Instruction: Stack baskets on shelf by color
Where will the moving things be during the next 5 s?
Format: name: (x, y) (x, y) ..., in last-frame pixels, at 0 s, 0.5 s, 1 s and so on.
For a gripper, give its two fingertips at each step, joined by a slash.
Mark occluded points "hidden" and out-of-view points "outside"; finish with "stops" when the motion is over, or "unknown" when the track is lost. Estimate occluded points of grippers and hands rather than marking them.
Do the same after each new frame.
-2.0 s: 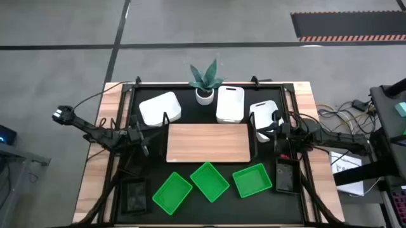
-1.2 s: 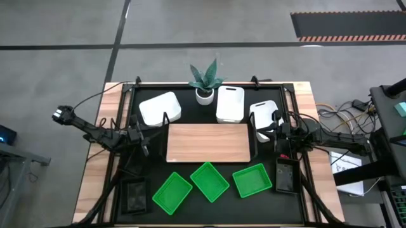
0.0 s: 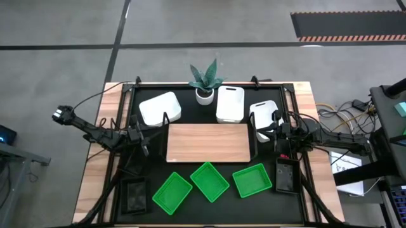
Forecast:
left gripper: (161, 129)/(161, 131) (161, 129)/(161, 131) (160, 128)/(160, 131) (158, 129)/(158, 132) (153, 132)/(152, 137) (141, 124)/(140, 128) (135, 118)/(135, 124) stops
right gripper: (257, 131)/(257, 129) (257, 131)/(257, 129) (257, 131)/(257, 129) (258, 130)/(258, 129) (261, 127)/(261, 125) (270, 121)/(270, 119) (275, 115)/(275, 113) (268, 111)/(268, 109) (247, 108)/(248, 106) (235, 107)/(236, 105) (231, 107)/(235, 105)

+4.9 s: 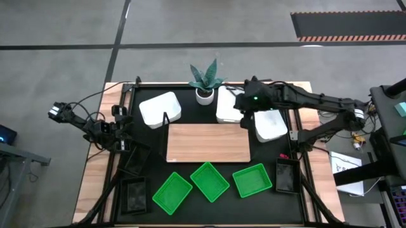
white plastic basket: (230, 104) (230, 104) (230, 104) (230, 104) (230, 104) (231, 104) (233, 103) (234, 102) (229, 115) (213, 128) (206, 134)
right gripper: (233, 107)/(235, 105) (226, 108)/(231, 106) (219, 108)/(227, 108) (218, 108)/(224, 108) (217, 108)/(221, 108) (218, 108)/(221, 108) (219, 107)/(222, 107) (220, 107)/(222, 107) (218, 118)/(220, 118) (213, 125)/(215, 124) (206, 131)/(208, 129)

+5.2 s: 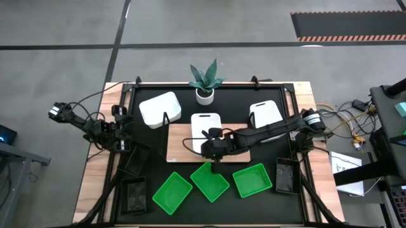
white plastic basket: (206, 134) (206, 134) (206, 134) (202, 134) (190, 135) (182, 136) stops
left gripper: (134, 118)/(134, 123) (134, 118)/(134, 123) (134, 118)/(134, 123) (134, 118)/(134, 123) (134, 118)/(134, 123) (134, 118)/(134, 123) (135, 118)/(135, 123) (136, 118)/(136, 124) (144, 123)/(143, 128) (160, 137)/(158, 143) (163, 164)/(162, 170)
right gripper: (202, 133)/(205, 131) (205, 126)/(210, 125) (218, 125)/(221, 123) (215, 128)/(217, 127) (203, 131)/(206, 131) (196, 132)/(198, 132) (200, 135)/(202, 133) (219, 146)/(221, 140) (231, 148)/(234, 141) (241, 144)/(241, 141) (242, 144)/(242, 141)

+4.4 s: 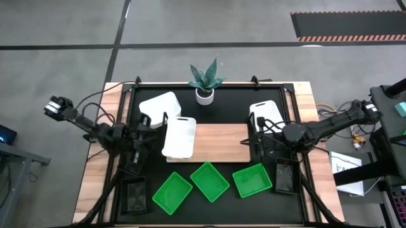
black plastic basket: (134, 196) (134, 196) (134, 196) (134, 196) (134, 196) (134, 196) (134, 196) (133, 198) (135, 203) (146, 199) (169, 182)
left gripper: (159, 132)/(157, 137) (162, 158)/(161, 165) (166, 185)/(165, 192) (154, 204)/(144, 207) (149, 204)/(138, 205) (149, 199)/(138, 201) (147, 199)/(141, 200) (145, 201)/(142, 201) (148, 204)/(146, 204) (159, 200)/(158, 200) (182, 182)/(180, 182)

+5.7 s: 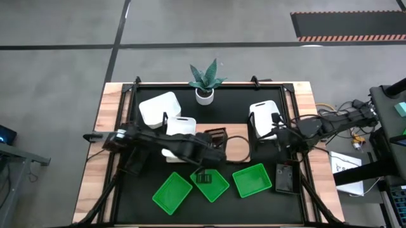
left gripper: (226, 146)/(224, 146) (225, 144)/(223, 144) (225, 145)/(222, 144) (228, 146)/(218, 142) (224, 151)/(212, 142) (213, 154)/(205, 143) (199, 149)/(200, 143) (194, 146)/(195, 140) (189, 142)/(189, 136) (186, 140)/(186, 134) (186, 140)/(186, 134)
right gripper: (258, 140)/(257, 138) (261, 138)/(260, 136) (261, 138)/(260, 136) (259, 138)/(259, 136) (249, 137)/(249, 135) (237, 137)/(237, 135) (230, 132)/(230, 130) (226, 134)/(228, 133) (223, 136)/(225, 135) (221, 138)/(223, 136) (220, 138)/(222, 137)

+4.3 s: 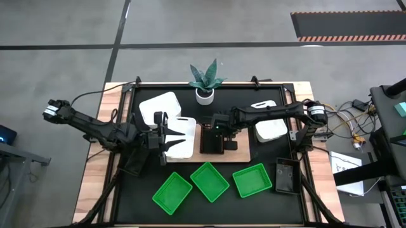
right gripper: (221, 137)/(223, 136) (220, 138)/(222, 137) (219, 139)/(221, 137) (217, 146)/(219, 145) (215, 155)/(217, 153) (213, 165)/(215, 162) (214, 172)/(217, 168) (209, 183)/(215, 175) (211, 182)/(219, 174) (213, 179)/(219, 174) (216, 176)/(220, 174)

